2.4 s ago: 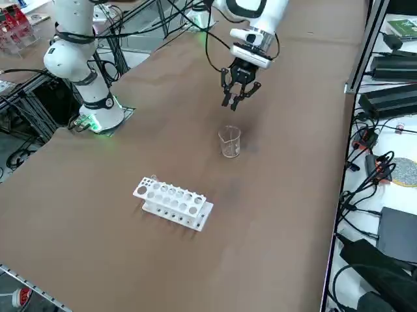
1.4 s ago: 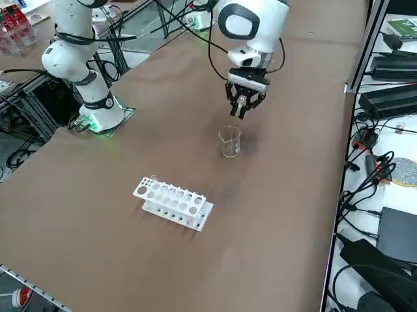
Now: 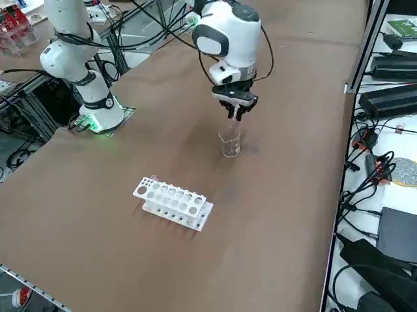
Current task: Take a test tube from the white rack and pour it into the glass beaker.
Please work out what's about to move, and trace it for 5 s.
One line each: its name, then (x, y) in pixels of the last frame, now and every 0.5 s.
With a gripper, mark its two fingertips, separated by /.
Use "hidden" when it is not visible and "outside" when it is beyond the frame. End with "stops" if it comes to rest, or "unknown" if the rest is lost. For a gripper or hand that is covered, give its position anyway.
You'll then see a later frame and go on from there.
clear glass test tube: (235, 114) (235, 114) (235, 114) (235, 115) (235, 115) (235, 116) (225, 117) (210, 123) (188, 140) (183, 154) (178, 167)
gripper: (232, 118)/(237, 120) (233, 118)/(237, 119) (232, 118)/(237, 120) (232, 120)/(236, 121) (232, 120)/(237, 121) (232, 120)/(236, 121) (227, 123)/(231, 124) (205, 129)/(211, 131) (183, 147)/(189, 149) (175, 168)/(182, 170) (169, 182)/(175, 184)

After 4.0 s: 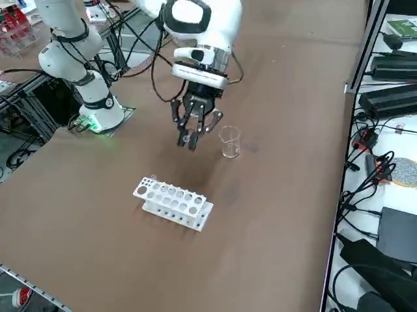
clear glass test tube: (188, 140) (183, 154) (178, 167) (173, 181) (175, 180) (176, 181) (179, 182) (181, 185) (182, 190) stops
gripper: (183, 147)/(189, 149) (175, 168)/(182, 170) (169, 182)/(175, 184) (166, 184)/(172, 187) (169, 182)/(175, 184) (169, 183)/(174, 185) (172, 184)/(178, 186) (173, 185)/(179, 187) (175, 191)/(181, 193) (177, 195)/(182, 197) (177, 195)/(183, 198)

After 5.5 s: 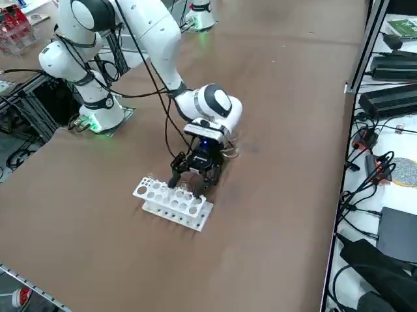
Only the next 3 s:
gripper: (170, 187)/(194, 197) (174, 157)/(201, 170) (174, 114)/(201, 132) (182, 87)/(208, 99) (184, 66)/(208, 64) (186, 48)/(203, 33) (184, 44)/(198, 29)

